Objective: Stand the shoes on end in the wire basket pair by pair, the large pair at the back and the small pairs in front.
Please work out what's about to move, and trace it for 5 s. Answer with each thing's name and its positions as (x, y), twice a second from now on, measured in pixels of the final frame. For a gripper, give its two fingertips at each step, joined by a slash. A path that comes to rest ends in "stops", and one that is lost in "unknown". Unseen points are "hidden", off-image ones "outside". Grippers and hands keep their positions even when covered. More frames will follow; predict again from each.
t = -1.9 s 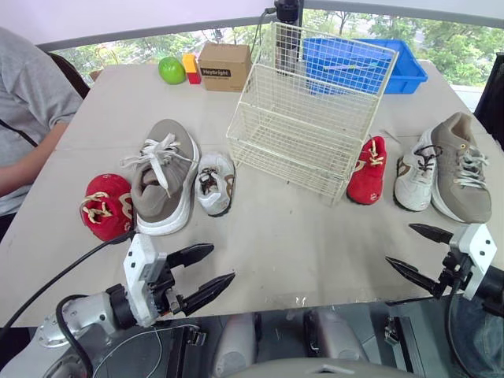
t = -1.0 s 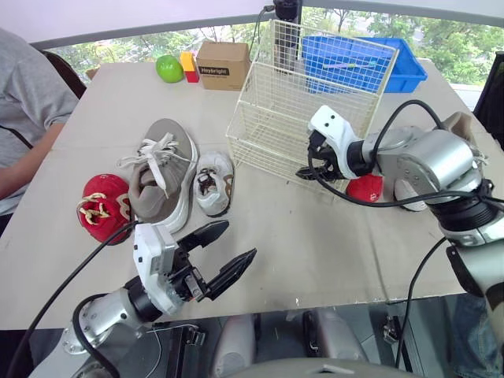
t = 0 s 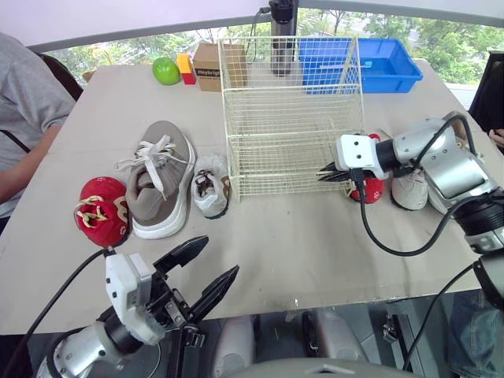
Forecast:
cream wire basket: (293, 117) (296, 118) (299, 119) (302, 119) stops
large grey sneaker: (161, 179) (159, 180) (161, 179) (163, 178) (164, 177) (154, 127) (220, 74) (265, 64) (259, 67) (254, 71) (261, 72)
left gripper: (209, 238)/(239, 266) (204, 238)/(235, 266) (169, 224)/(206, 243) (133, 210)/(176, 219) (113, 195)/(157, 195) (128, 154)/(149, 149) (179, 101)/(191, 108) (223, 83)/(235, 95) (237, 87)/(248, 93) (252, 91)/(261, 90) (262, 92)/(271, 90)
right gripper: (319, 171)/(317, 180) (319, 177)/(317, 186) (310, 174)/(306, 198) (302, 171)/(296, 211) (295, 168)/(287, 220) (294, 151)/(284, 206) (297, 56)/(285, 114) (296, 14)/(285, 63) (290, 37)/(282, 69) (284, 60)/(280, 75) (293, 69)/(289, 77)

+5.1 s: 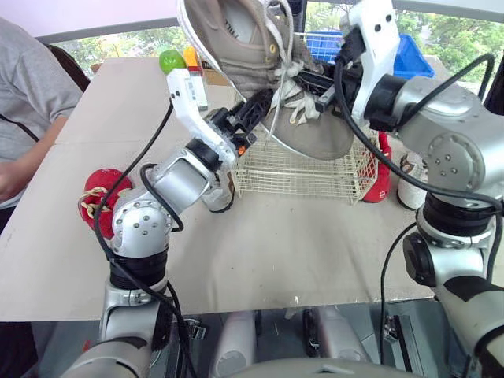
cream wire basket: (306, 117) (308, 117) (303, 116) (292, 116) (295, 116) (294, 117) (293, 118) (293, 118) (295, 116) (295, 115) (290, 115)
large grey sneaker: (264, 72) (260, 4) (275, 51) (273, 58) (277, 61) (276, 62) (275, 63) (275, 63) (277, 61) (275, 60) (269, 59)
large grey sneaker: (464, 169) (467, 169) (461, 165) (458, 164) (458, 164) (456, 164) (456, 162) (458, 156) (370, 46) (330, 7) (330, 19)
small white shoe: (217, 181) (217, 180) (213, 184) (206, 184) (207, 182) (206, 183) stops
small red shoe: (106, 203) (109, 202) (105, 203) (101, 206) (102, 207) (103, 209) (103, 209) (103, 209) (103, 208) (102, 209) (98, 210)
left gripper: (264, 92)/(272, 90) (224, 0)/(233, 0) (258, 33)/(266, 49) (224, 40)/(246, 66) (228, 63)/(246, 85) (281, 137)/(300, 168) (312, 181)/(330, 217) (309, 181)/(328, 217) (280, 155)/(305, 181) (255, 139)/(284, 161) (239, 135)/(271, 155)
right gripper: (296, 69)/(293, 77) (365, 106)/(340, 131) (380, 131)/(352, 157) (374, 140)/(347, 163) (391, 144)/(369, 165) (432, 146)/(419, 166) (462, 148)/(456, 165) (474, 150)/(472, 160) (389, 43)/(385, 46) (347, 1)/(343, 4) (348, 2)/(344, 12)

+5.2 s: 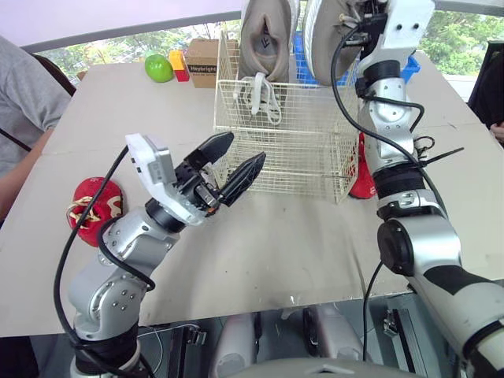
cream wire basket: (287, 115) (287, 115) (291, 113) (291, 113) (289, 116) (290, 118) (298, 119) (300, 120) (301, 120) (303, 120) (304, 119)
large grey sneaker: (331, 24) (328, 22) (326, 20) (331, 19) (317, 44) (313, 61) (322, 65) (326, 65) (327, 65) (329, 63) (330, 62)
small white shoe: (202, 183) (202, 183) (202, 183) (202, 183) (202, 185) (203, 186) (208, 185) (206, 182) (210, 156) (286, 109) (288, 117)
small red shoe: (97, 211) (97, 211) (97, 211) (97, 211) (96, 213) (97, 213) (102, 210) (105, 209) (105, 208) stops
small red shoe: (363, 165) (363, 165) (363, 165) (363, 165) (361, 166) (363, 166) (369, 167) (371, 168) stops
left gripper: (233, 133)/(265, 153) (231, 131)/(263, 150) (228, 132)/(261, 150) (226, 136)/(258, 154) (226, 139)/(258, 157) (209, 159)/(242, 174) (169, 207)/(202, 212) (182, 195)/(211, 196) (191, 175)/(203, 173) (243, 128)/(255, 138) (255, 137)/(266, 143)
right gripper: (349, 2)/(345, 16) (345, 3)/(341, 16) (340, 2)/(336, 14) (341, 0)/(337, 8) (338, 49)/(319, 60) (335, 105)/(313, 128) (334, 171)/(324, 219) (336, 186)/(323, 233) (327, 148)/(313, 200) (307, 60)/(295, 126) (305, 79)/(296, 124)

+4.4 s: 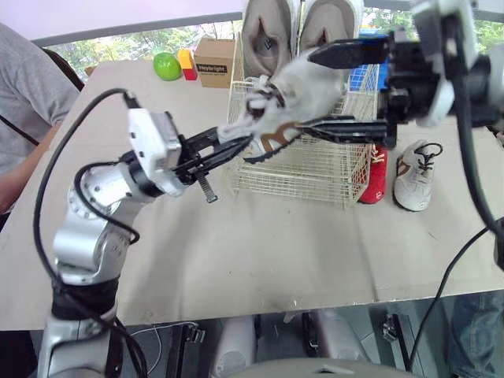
small white shoe: (285, 108) (287, 115) (290, 123) (292, 131) (283, 87) (274, 62) (269, 114) stops
left gripper: (241, 126)/(253, 137) (253, 135)/(264, 142) (265, 144)/(275, 146) (277, 153)/(287, 151) (258, 99)/(267, 99) (242, 65)/(251, 67) (243, 112)/(252, 119) (242, 106)/(254, 120) (244, 108)/(258, 129) (261, 144)/(275, 169) (278, 179)/(292, 209)
right gripper: (307, 57)/(295, 126) (306, 76)/(296, 125) (304, 94)/(298, 123) (302, 113)/(299, 122) (339, 122)/(325, 138) (371, 135)/(347, 157) (381, 165)/(356, 189) (406, 158)/(378, 175) (426, 154)/(398, 165) (427, 159)/(410, 169) (428, 163)/(421, 173)

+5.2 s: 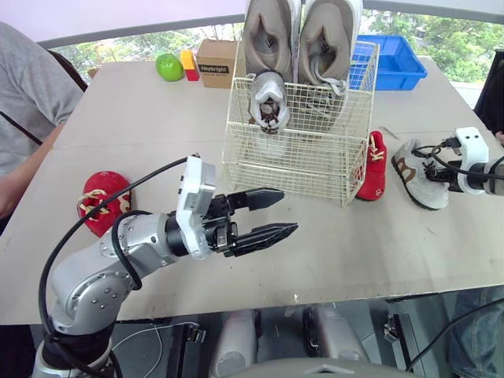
small white shoe: (420, 175) (370, 116) (320, 57) (326, 75) (332, 93) (332, 110) (311, 122) (310, 127) (322, 126) (335, 126) (334, 126)
left gripper: (284, 194)/(298, 225) (262, 191)/(278, 217) (240, 188)/(257, 209) (236, 183)/(254, 204) (232, 178)/(251, 199) (228, 174)/(248, 195) (225, 176)/(245, 194) (226, 175)/(246, 193) (229, 174)/(250, 191) (233, 172)/(254, 189) (217, 162)/(239, 173)
right gripper: (428, 165)/(425, 174) (389, 108)/(382, 118) (350, 50)/(338, 61) (350, 71)/(339, 79) (350, 91)/(340, 97) (349, 105)/(336, 112) (345, 96)/(312, 118) (343, 97)/(309, 120) (345, 105)/(321, 119) (346, 112)/(332, 118) (346, 114)/(329, 139)

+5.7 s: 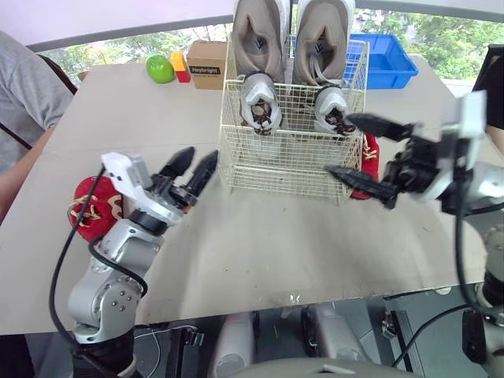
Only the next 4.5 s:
cream wire basket: (294, 118) (298, 119) (296, 119) (296, 119) (301, 119) (298, 118) (298, 118) (303, 117) (309, 116) (304, 117)
large grey sneaker: (262, 59) (267, 59) (265, 60) (265, 60) (272, 59) (268, 59) (266, 57) (271, 54) (278, 52) (274, 55)
large grey sneaker: (321, 61) (327, 62) (325, 62) (325, 62) (332, 62) (328, 62) (328, 60) (334, 59) (342, 57) (336, 59)
small white shoe: (262, 115) (267, 115) (265, 116) (265, 116) (271, 115) (267, 115) (266, 113) (270, 112) (277, 111) (274, 112)
small white shoe: (333, 126) (337, 127) (335, 127) (335, 127) (341, 127) (338, 127) (337, 125) (342, 124) (349, 123) (343, 125)
small red shoe: (98, 210) (102, 208) (100, 209) (97, 209) (110, 108) (254, 56) (350, 102) (351, 115) (325, 74) (287, 72)
small red shoe: (365, 165) (369, 166) (369, 166) (369, 166) (372, 167) (370, 166) (370, 166) (374, 166) (379, 166) (374, 166)
left gripper: (194, 147)/(218, 150) (68, 209)/(106, 198) (77, 236)/(111, 213) (86, 237)/(107, 223) (105, 146)/(119, 137) (210, 82)/(225, 96) (291, 97)/(296, 121) (301, 95)/(302, 126) (297, 108)/(307, 107) (260, 97)/(270, 97)
right gripper: (345, 118)/(324, 168) (298, 154)/(288, 208) (286, 159)/(277, 213) (286, 159)/(276, 212) (298, 126)/(283, 175) (329, 64)/(319, 87) (355, 71)/(350, 88) (364, 88)/(358, 109) (357, 79)/(351, 90) (360, 92)/(340, 109)

